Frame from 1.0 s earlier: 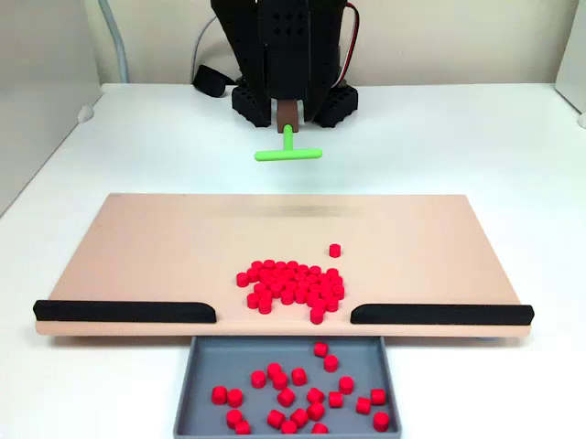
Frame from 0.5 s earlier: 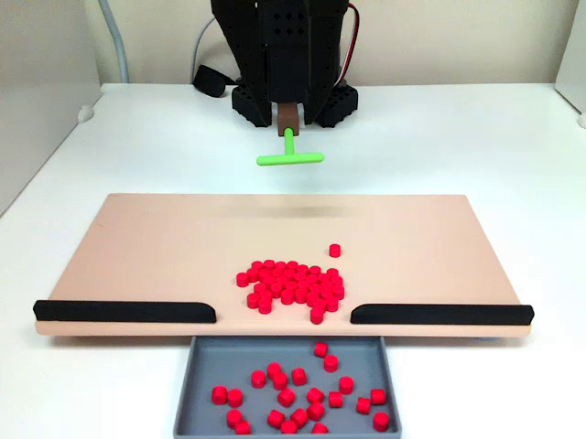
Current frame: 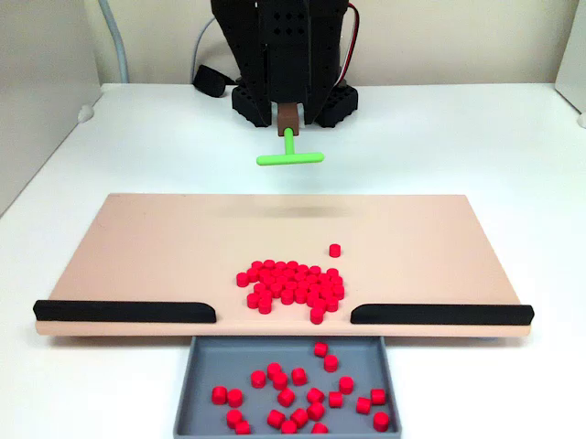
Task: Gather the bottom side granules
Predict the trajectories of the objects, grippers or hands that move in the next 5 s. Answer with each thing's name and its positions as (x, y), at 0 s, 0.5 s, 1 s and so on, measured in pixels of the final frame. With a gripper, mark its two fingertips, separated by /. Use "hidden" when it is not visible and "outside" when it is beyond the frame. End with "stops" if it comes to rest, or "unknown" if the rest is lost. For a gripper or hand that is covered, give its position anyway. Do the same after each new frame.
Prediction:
green T-shaped pusher with brown handle: (289, 138) (290, 138) (292, 138) (294, 137) (295, 135) (297, 133) (313, 157) (317, 191) (320, 205) (322, 213) (328, 227)
gripper: (276, 121)/(288, 121) (277, 121)/(288, 121) (279, 121)/(291, 121) (280, 121)/(291, 121) (279, 120)/(291, 120) (285, 115)/(297, 115) (302, 135)/(313, 135) (306, 174)/(318, 174) (312, 192)/(323, 192) (313, 202)/(324, 202) (315, 218)/(326, 218)

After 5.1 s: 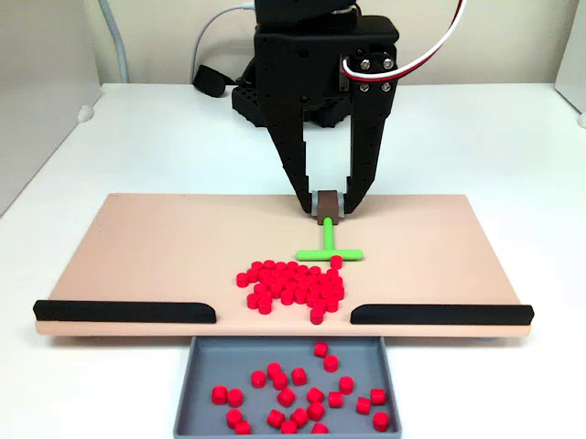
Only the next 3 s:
green T-shaped pusher with brown handle: (329, 230) (327, 241) (331, 236) (326, 196) (303, 146) (278, 138) (301, 145)
red cylindrical granule: (336, 262) (346, 276) stops
gripper: (315, 222)/(326, 222) (312, 236)/(324, 236) (314, 233)/(326, 233) (329, 183)/(341, 183) (274, 122)/(286, 122) (268, 122)/(279, 122) (282, 128)/(294, 127)

